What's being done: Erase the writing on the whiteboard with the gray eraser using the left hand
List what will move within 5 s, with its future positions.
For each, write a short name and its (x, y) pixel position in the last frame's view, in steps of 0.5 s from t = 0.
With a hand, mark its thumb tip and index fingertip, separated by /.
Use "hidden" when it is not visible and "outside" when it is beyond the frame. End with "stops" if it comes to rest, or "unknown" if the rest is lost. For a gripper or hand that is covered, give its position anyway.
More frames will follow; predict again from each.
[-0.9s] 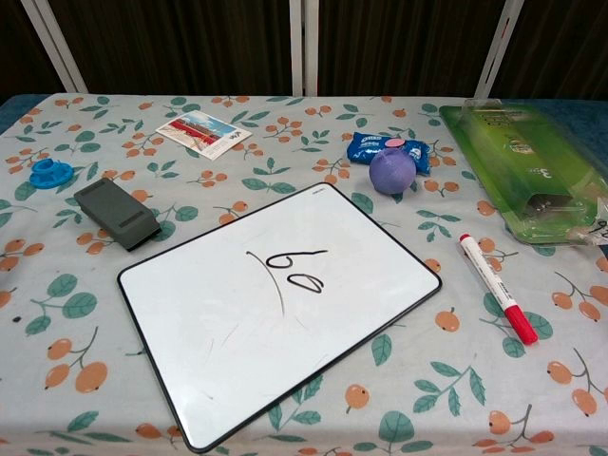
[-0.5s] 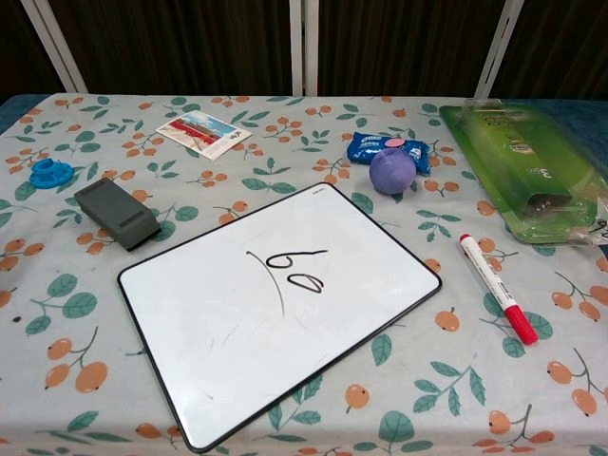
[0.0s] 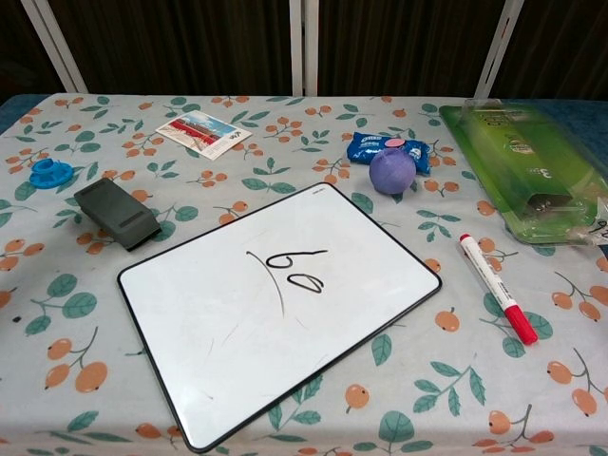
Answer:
gray eraser: (118, 214) (118, 214) (118, 214) (118, 214) (117, 214) (119, 209) (167, 228) (221, 293) (245, 315) (262, 294) (277, 268)
left robot hand: outside (67, 238)/(143, 168) (88, 245)/(143, 197) (96, 241)/(142, 199) (104, 237)/(140, 202) (113, 229)/(142, 199) (159, 251)/(192, 218) (208, 316)/(250, 281) (234, 337)/(276, 304) (255, 315)/(290, 282) (273, 289)/(303, 257)

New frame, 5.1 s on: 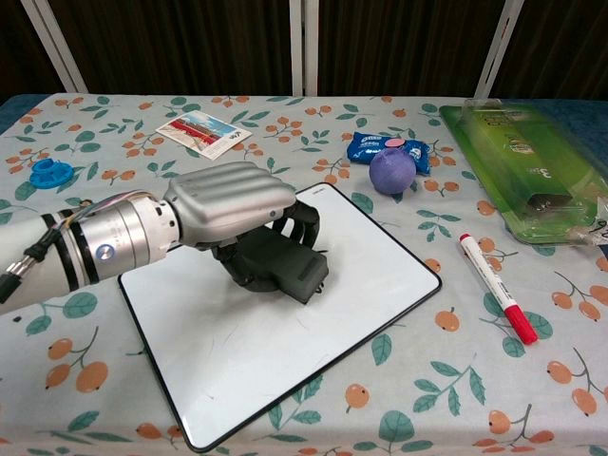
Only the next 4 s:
gray eraser: (279, 263) (283, 230) (303, 232) (320, 275) (285, 314) (201, 273) (89, 178) (93, 210) (97, 204)
left robot hand: (276, 284)/(305, 252) (282, 251)/(305, 219) (303, 252)/(326, 220) (316, 296)/(346, 263) (276, 338)/(315, 303) (193, 297)/(231, 265) (95, 199)/(122, 163) (96, 229)/(117, 194) (84, 219)/(126, 176)

